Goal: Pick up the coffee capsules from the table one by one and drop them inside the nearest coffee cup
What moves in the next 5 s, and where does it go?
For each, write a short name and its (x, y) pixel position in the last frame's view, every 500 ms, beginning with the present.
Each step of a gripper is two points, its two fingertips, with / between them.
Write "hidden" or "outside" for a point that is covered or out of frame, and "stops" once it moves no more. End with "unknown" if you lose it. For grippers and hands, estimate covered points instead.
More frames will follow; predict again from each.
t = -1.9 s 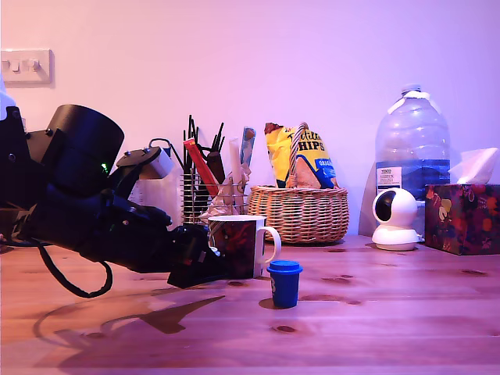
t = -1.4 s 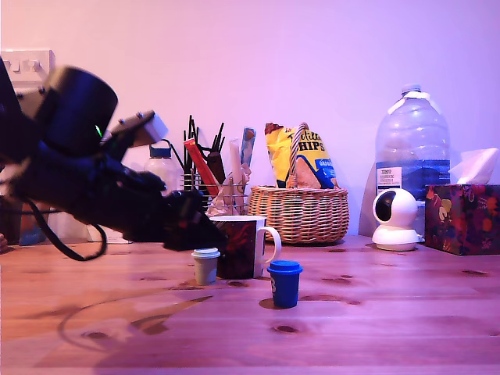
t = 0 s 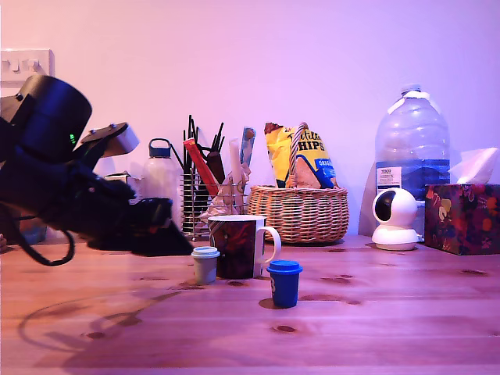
white coffee capsule: (205, 265) (205, 265) (205, 265) (205, 265) (206, 265) (206, 260) (196, 225) (198, 187) (218, 167) (229, 183) (233, 197)
gripper: (171, 249)/(196, 250) (181, 264)/(207, 267) (190, 258)/(215, 260) (202, 275)/(227, 278) (206, 274)/(223, 277) (202, 276)/(214, 277) (189, 216)/(201, 214) (191, 205)/(204, 203) (215, 174)/(227, 171) (224, 177)/(236, 174) (227, 212)/(239, 211)

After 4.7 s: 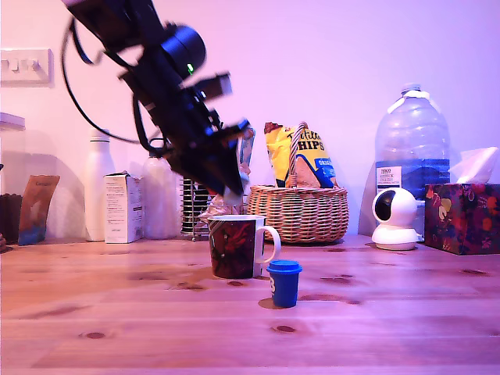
white coffee capsule: (234, 188) (232, 203) hidden hidden hidden hidden hidden hidden hidden hidden hidden
gripper: (229, 195)/(241, 193) (226, 213)/(238, 211) (227, 213)/(240, 211) (214, 203)/(245, 199) (243, 141)/(251, 136) (249, 154)/(249, 154) (227, 196)/(227, 196) (207, 227)/(208, 226) (215, 194)/(230, 195) (224, 249)/(251, 257) (234, 292)/(263, 308)

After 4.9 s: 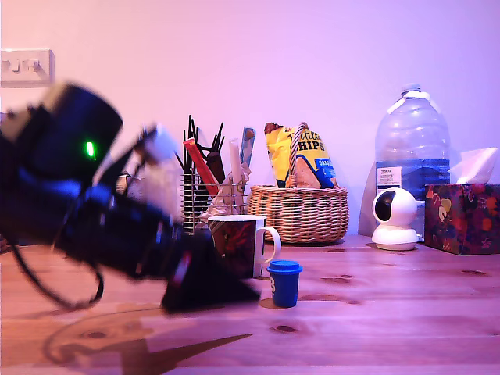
blue coffee capsule: (284, 284) (284, 284) (284, 284) hidden hidden (280, 271) (231, 193) (205, 140) (212, 146) (226, 164) (231, 190)
gripper: (232, 287)/(260, 303) (260, 276)/(293, 286) (282, 280)/(315, 289) (302, 295)/(337, 303) (305, 300)/(322, 304) (296, 299)/(309, 301) (244, 207)/(257, 206) (200, 182)/(212, 182) (215, 154)/(226, 153) (231, 172)/(242, 171) (233, 214)/(244, 214)

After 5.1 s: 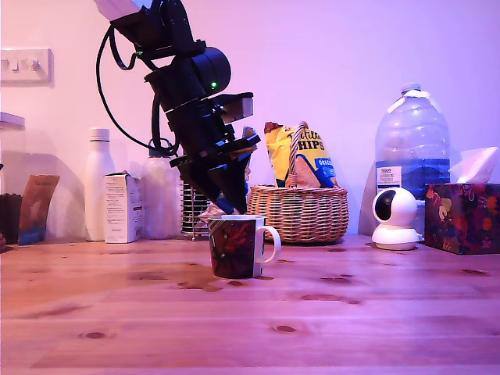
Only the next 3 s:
gripper: (233, 214)/(244, 213) (232, 213)/(243, 212) (223, 192)/(253, 193) (220, 182)/(234, 181) (187, 81)/(187, 80) (118, 78)/(118, 77) (41, 110)/(42, 110)

